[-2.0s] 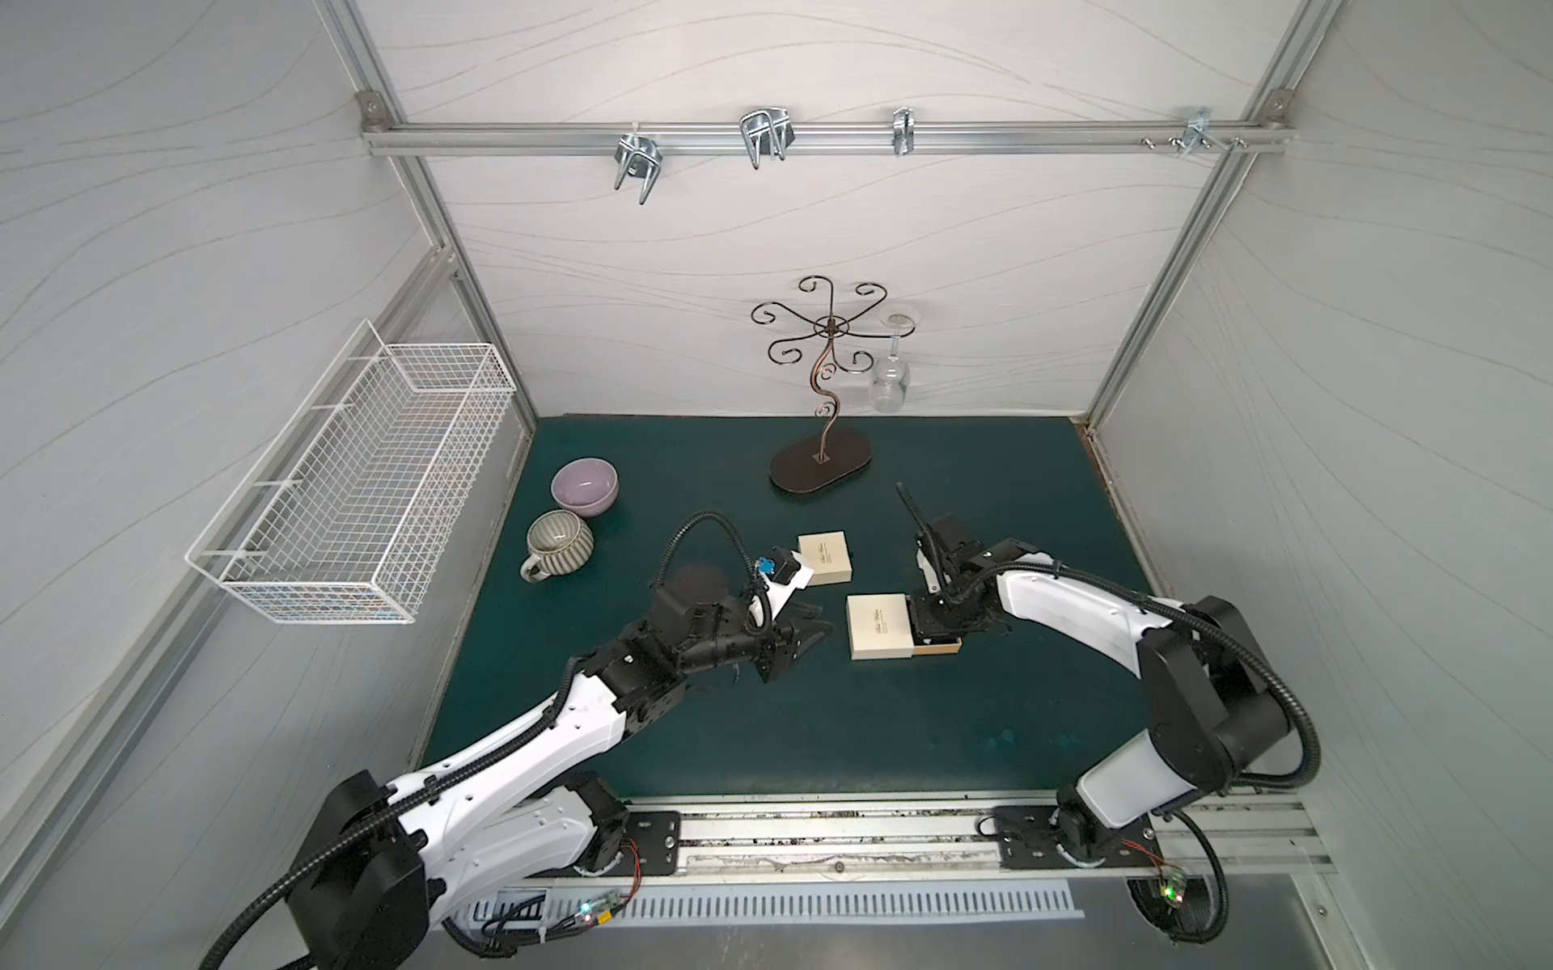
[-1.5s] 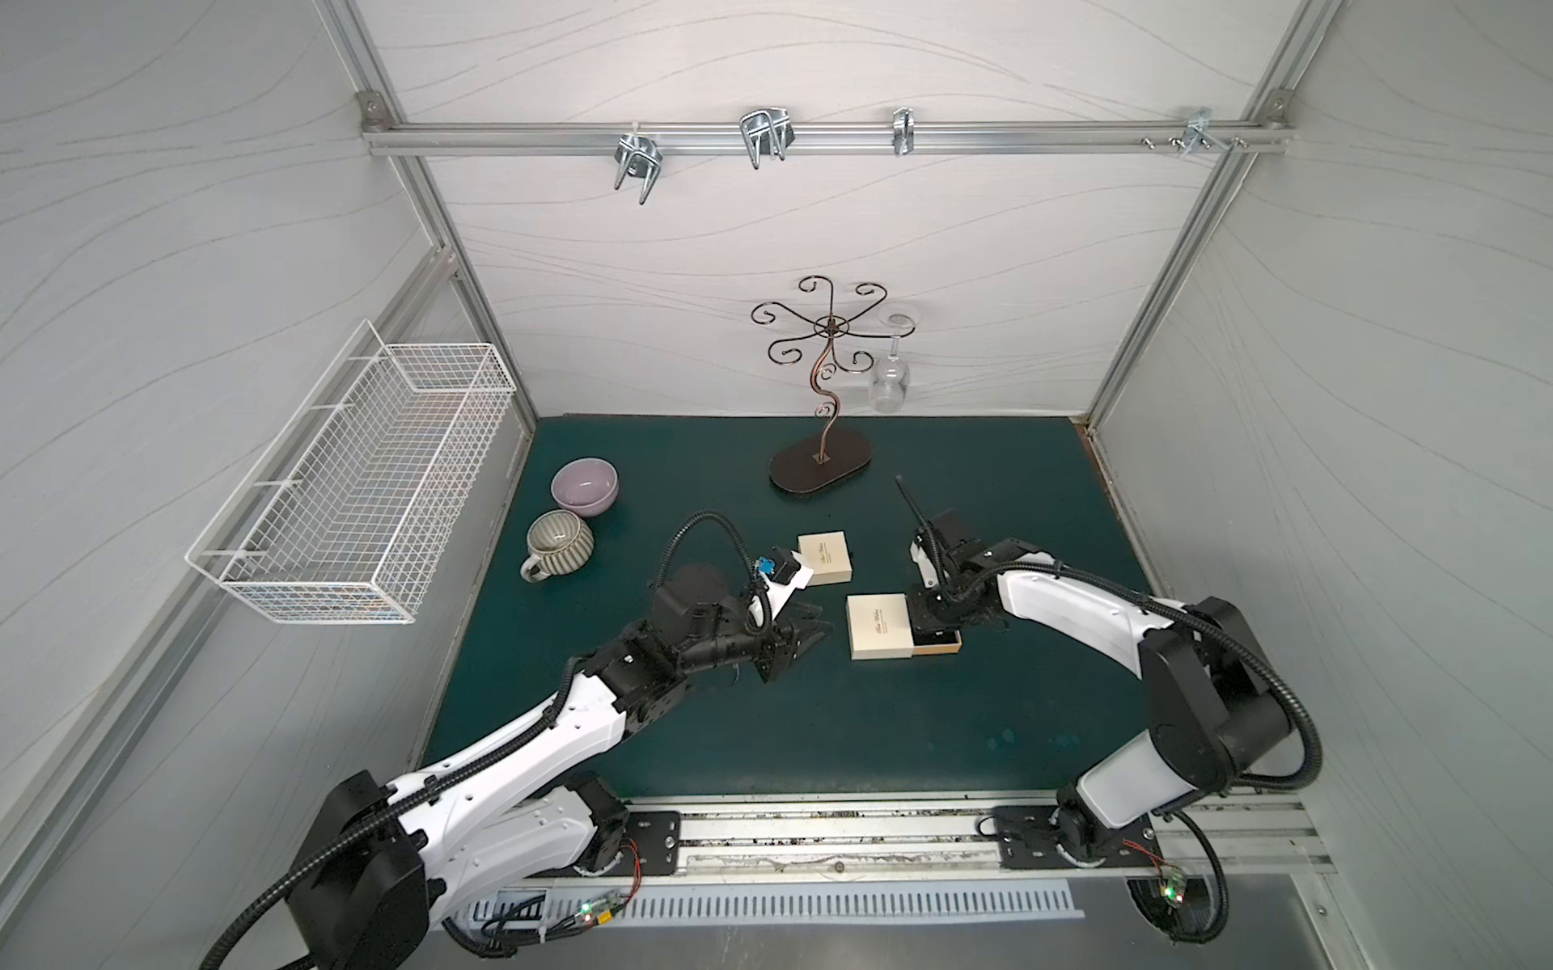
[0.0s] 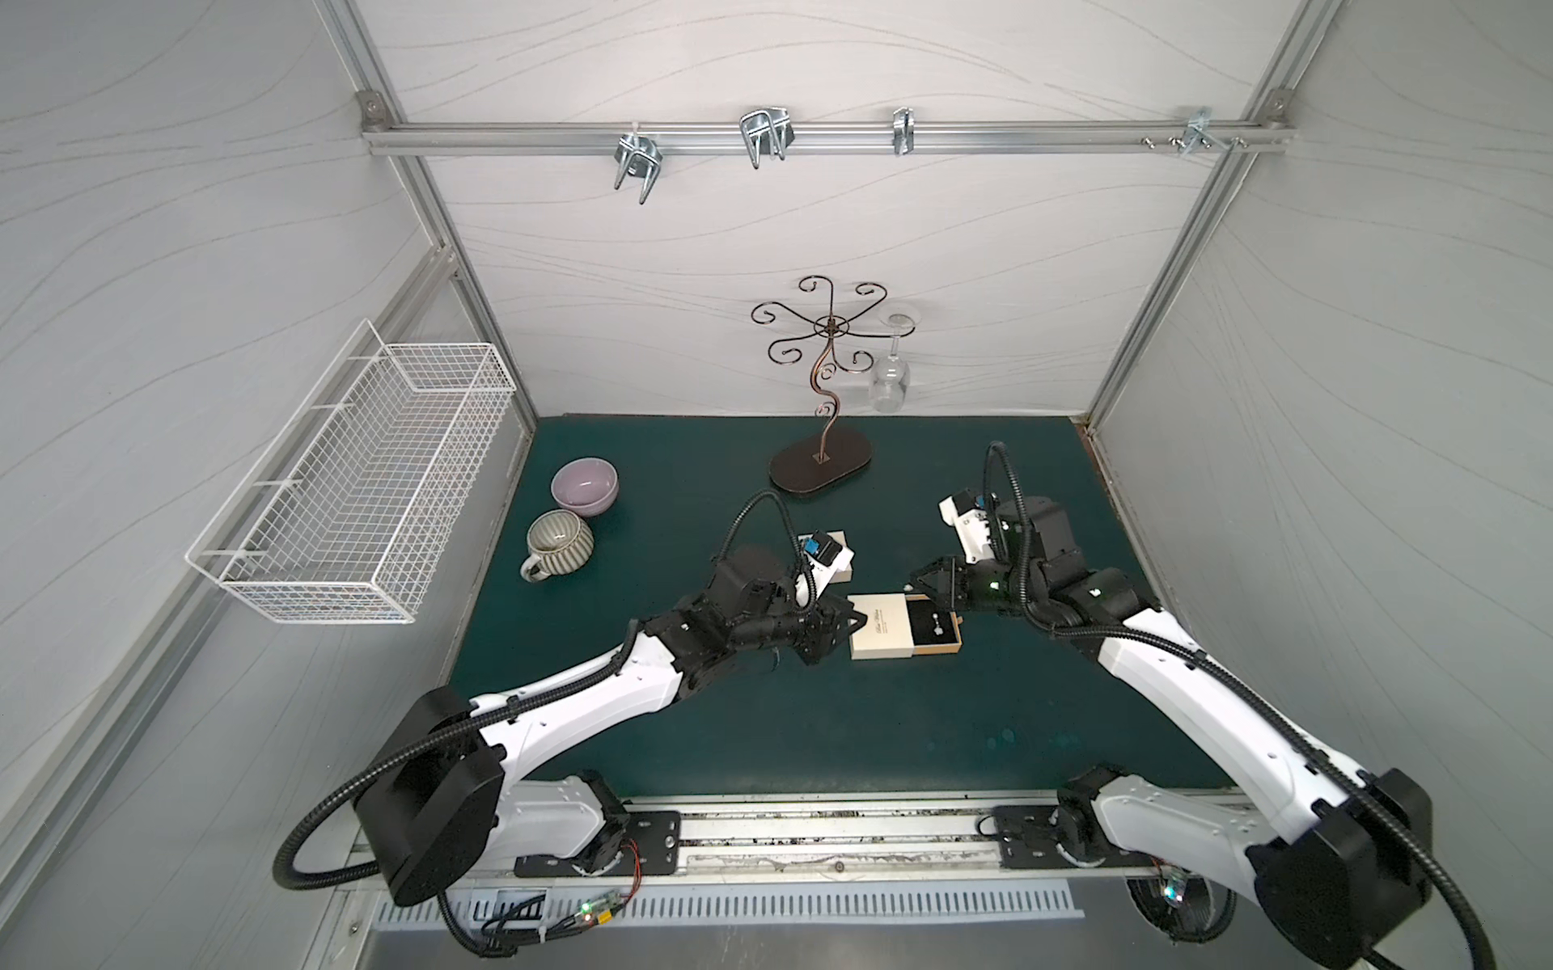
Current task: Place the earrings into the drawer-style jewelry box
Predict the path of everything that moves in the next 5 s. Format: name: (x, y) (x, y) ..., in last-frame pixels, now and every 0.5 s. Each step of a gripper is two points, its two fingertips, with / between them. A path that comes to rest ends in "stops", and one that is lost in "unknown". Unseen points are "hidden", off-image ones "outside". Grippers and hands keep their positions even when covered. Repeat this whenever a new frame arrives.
right gripper: (910, 584)/(910, 577) (890, 597)/(890, 592) (883, 601)/(883, 597) (908, 620)/(908, 614) (927, 636)/(927, 629) (929, 639)/(926, 632) (926, 634)/(924, 629) (922, 626)/(919, 620) (921, 623)/(919, 616) stops

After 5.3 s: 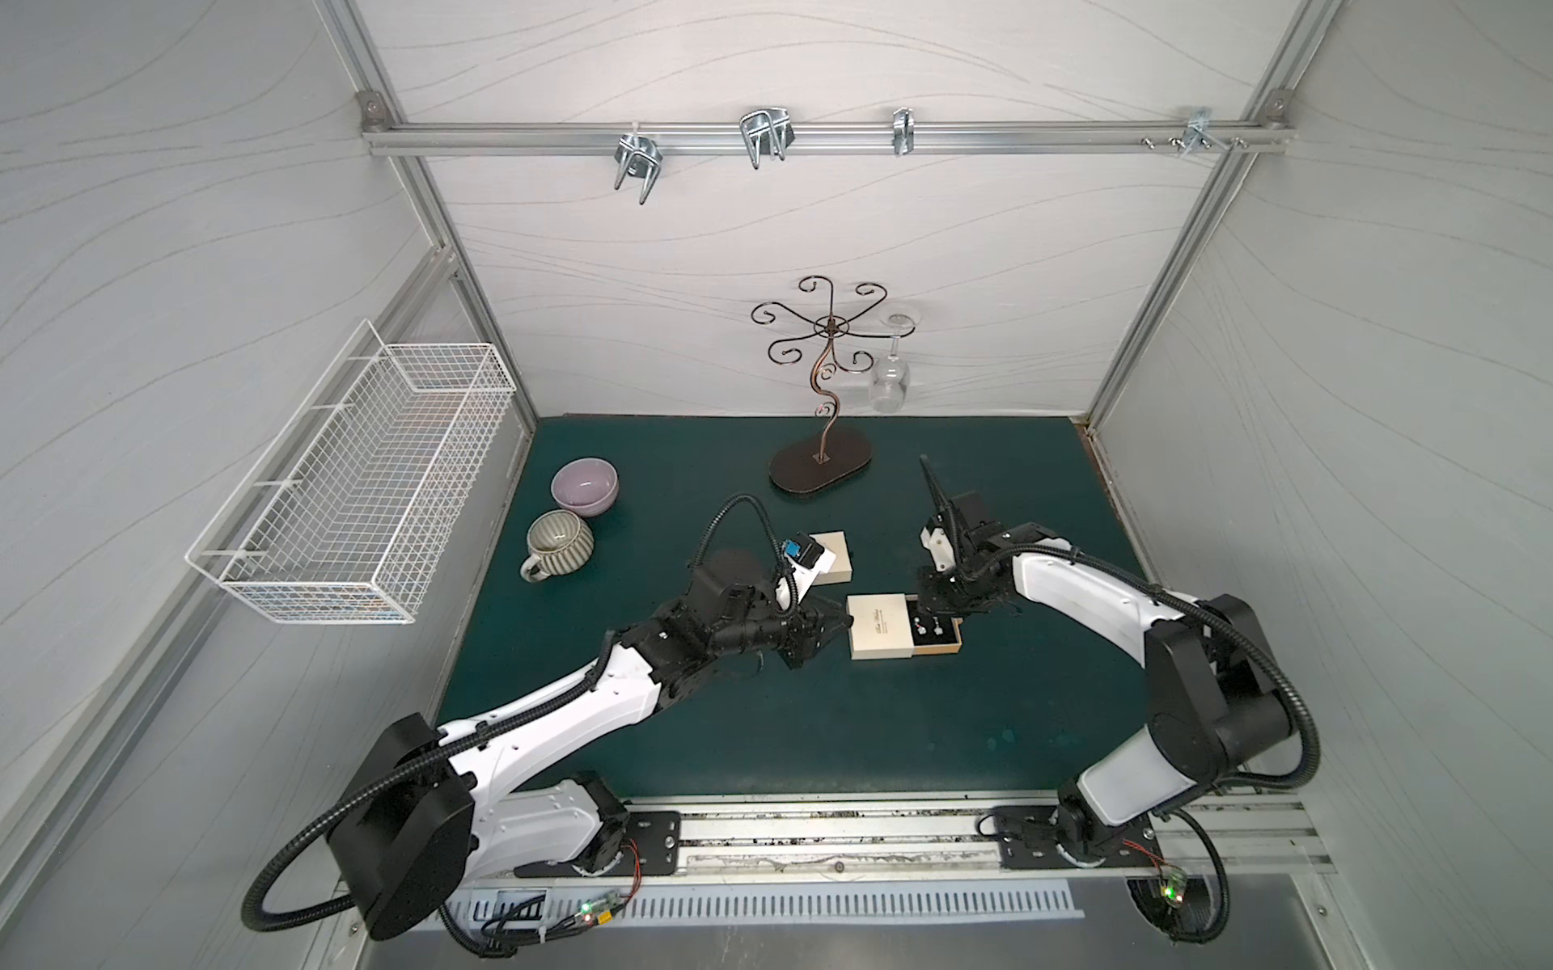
left gripper: (852, 621)/(852, 616) (856, 624)/(859, 608) (864, 626)/(870, 605) (877, 625)/(884, 606) (892, 619)/(900, 600) (879, 593)/(885, 571) (772, 536)/(769, 507) (636, 611)/(631, 589) (639, 597)/(629, 568) (648, 585)/(639, 558) (667, 589)/(660, 563)
right gripper: (922, 609)/(920, 601) (943, 615)/(936, 600) (952, 618)/(941, 599) (941, 618)/(926, 599) (929, 611)/(914, 595) (937, 583)/(925, 567) (985, 538)/(985, 514) (1012, 584)/(1019, 560) (997, 588)/(1002, 559) (980, 577)/(983, 548) (980, 577)/(983, 548)

